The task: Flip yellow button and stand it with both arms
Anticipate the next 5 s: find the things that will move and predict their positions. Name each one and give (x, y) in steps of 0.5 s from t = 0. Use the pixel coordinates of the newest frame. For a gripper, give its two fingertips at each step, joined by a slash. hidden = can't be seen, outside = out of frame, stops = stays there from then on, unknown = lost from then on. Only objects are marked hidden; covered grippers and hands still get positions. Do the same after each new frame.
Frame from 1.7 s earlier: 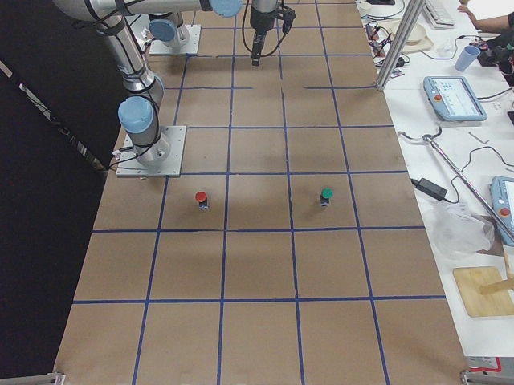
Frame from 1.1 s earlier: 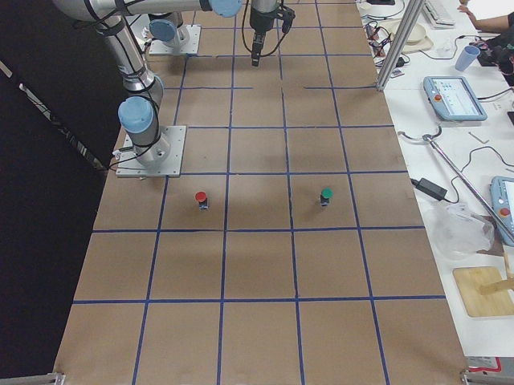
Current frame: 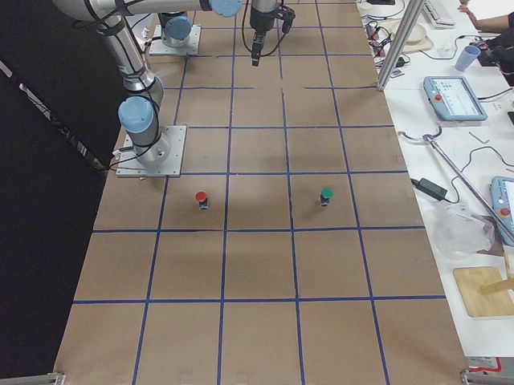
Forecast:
robot's left gripper: outside outside outside/(263, 1) outside/(259, 6) (264, 2)/(258, 8) (263, 4)/(258, 10) (262, 7)/(259, 10) (263, 3)/(260, 7) (261, 6)/(259, 8) (260, 15)/(258, 12) (259, 12)/(258, 4)
robot's right gripper: (259, 50)/(255, 65) (262, 48)/(257, 64) (261, 47)/(257, 63) (259, 47)/(255, 63) (260, 47)/(256, 63) (260, 47)/(256, 63) (260, 47)/(255, 63) (260, 47)/(255, 63) (259, 45)/(255, 61) (266, 42)/(253, 59) (272, 42)/(254, 58)

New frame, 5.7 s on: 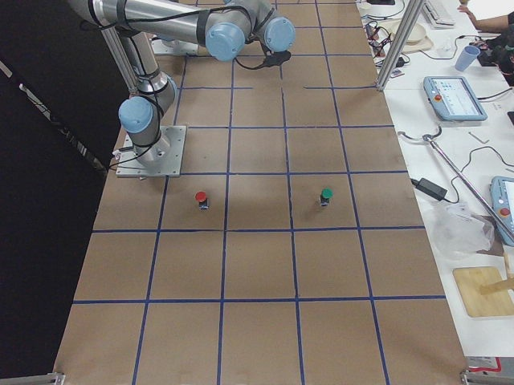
robot's right gripper: (274, 26)/(251, 35) (277, 18)/(253, 23) (273, 16)/(249, 18) (267, 12)/(243, 14) (262, 8)/(237, 11) (261, 7)/(237, 8) (259, 6)/(235, 8) (257, 6)/(236, 8) (255, 4)/(235, 6) (250, 4)/(239, 5) (250, 4)/(240, 5)

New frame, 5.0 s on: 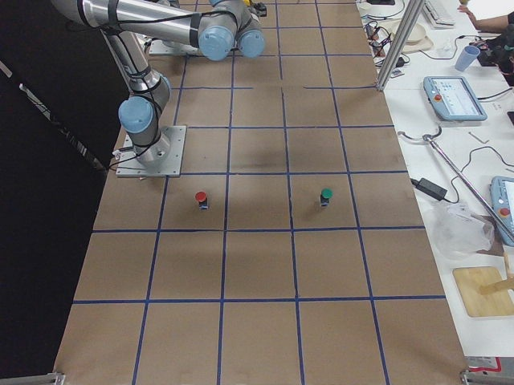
yellow push button: (245, 3) hidden hidden hidden hidden (248, 110) (258, 136) (263, 160) (269, 183) (273, 193) (276, 194)
robot's left gripper: (247, 4)/outside (247, 7)/outside (253, 8)/outside (259, 2)/outside outside outside stops
robot's right gripper: (250, 4)/(240, 5) (251, 3)/(241, 4) (255, 12)/(244, 14) (250, 45)/(240, 50) (253, 74)/(245, 80) (255, 106)/(252, 116) (261, 133)/(263, 143) (269, 164)/(276, 172) (271, 185)/(279, 192) (271, 188)/(280, 193) (273, 192)/(283, 196)

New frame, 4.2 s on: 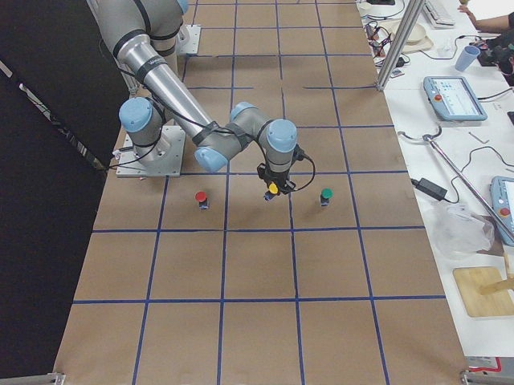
robot's right gripper: (269, 187)/(278, 193) (272, 190)/(281, 194) (274, 191)/(284, 195) (275, 189)/(287, 193) (270, 176)/(293, 185) (266, 144)/(279, 162) (266, 106)/(264, 126) (261, 70)/(253, 88) (256, 50)/(249, 66) (254, 52)/(248, 68) (256, 55)/(250, 70)

